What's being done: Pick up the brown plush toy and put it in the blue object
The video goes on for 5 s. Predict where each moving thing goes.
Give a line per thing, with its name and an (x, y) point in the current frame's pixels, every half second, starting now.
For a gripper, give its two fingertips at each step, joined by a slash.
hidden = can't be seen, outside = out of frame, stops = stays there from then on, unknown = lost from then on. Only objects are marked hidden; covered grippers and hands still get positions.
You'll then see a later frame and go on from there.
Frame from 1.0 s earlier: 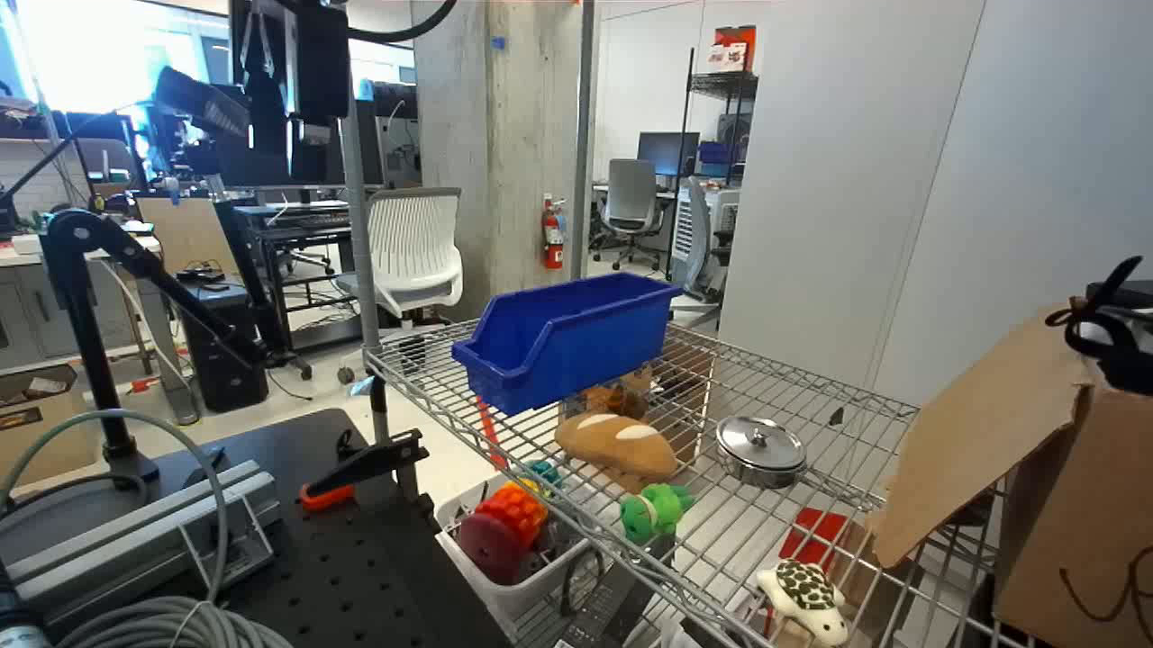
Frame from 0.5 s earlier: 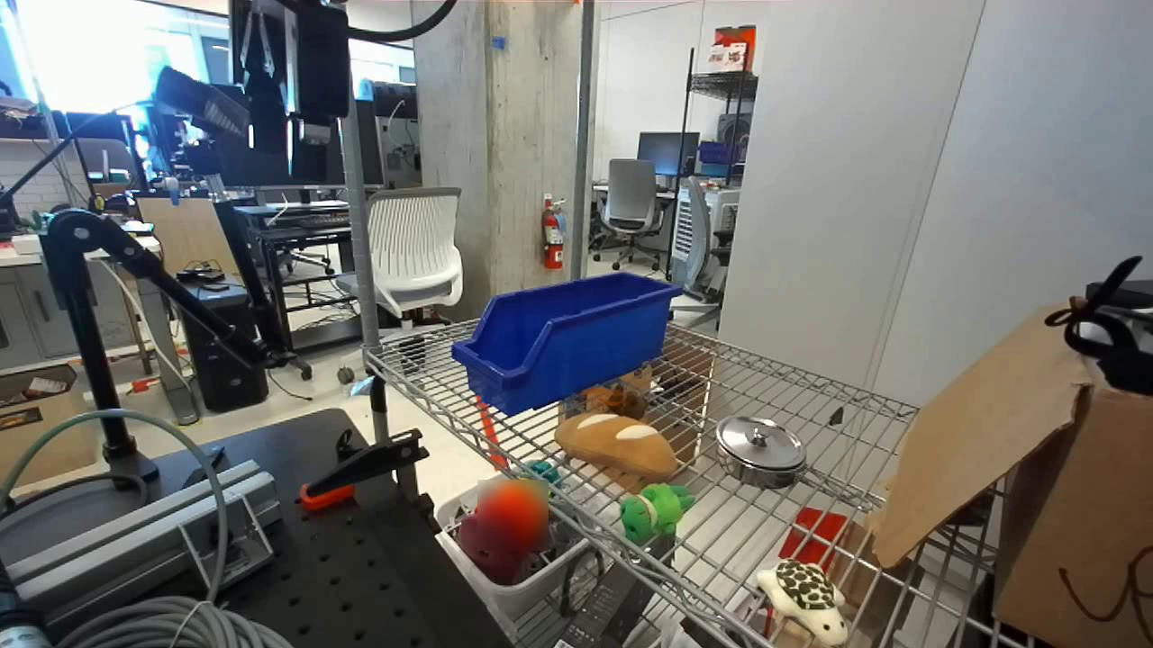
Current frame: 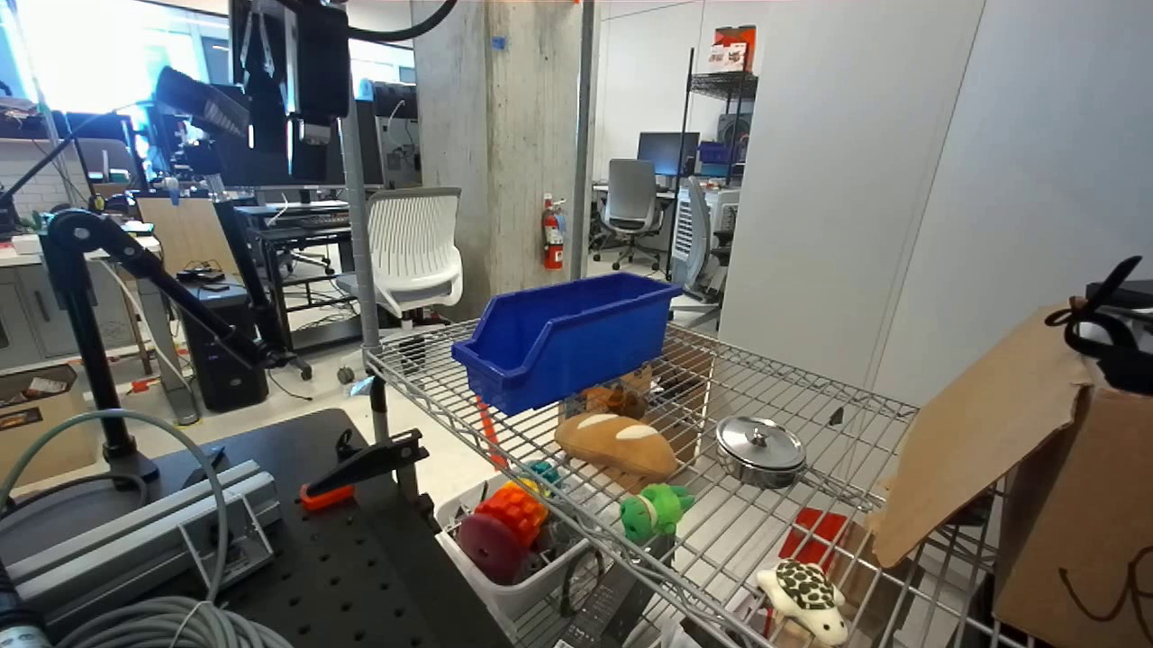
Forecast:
brown bread-shaped plush toy: (616, 445) (616, 445) (616, 445) (616, 445) (616, 445) (616, 450) (626, 447) (610, 408) (554, 291) (511, 237) (524, 289)
gripper: (310, 179)/(271, 154) (329, 197)/(299, 172) (455, 288)/(446, 253) (537, 357)/(541, 323) (585, 411)/(594, 376) (578, 446)/(592, 414) (575, 458)/(585, 440) (569, 420)/(570, 416) (517, 298)/(516, 298) (483, 250)/(481, 251) (503, 306)/(499, 306)

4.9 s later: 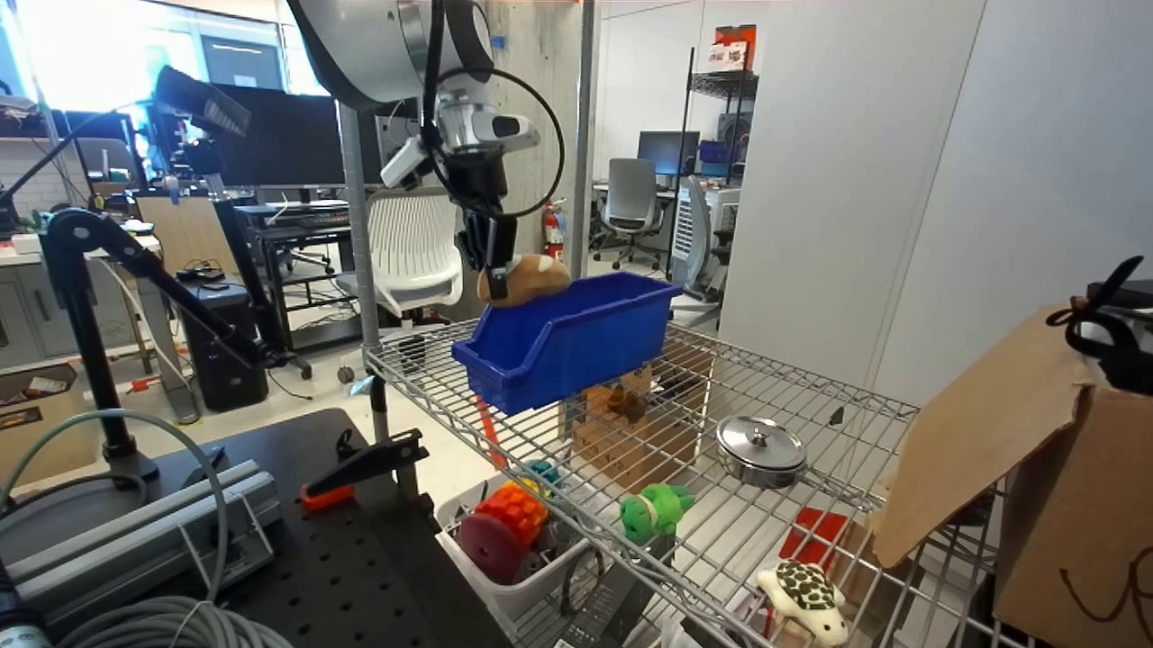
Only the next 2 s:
brown bread-shaped plush toy: (524, 281) (525, 336) (532, 351) hidden (539, 360)
gripper: (501, 296)/(498, 297) (507, 350)/(502, 350) (523, 359)/(511, 358) (527, 346)/(493, 345) (502, 306)/(449, 314)

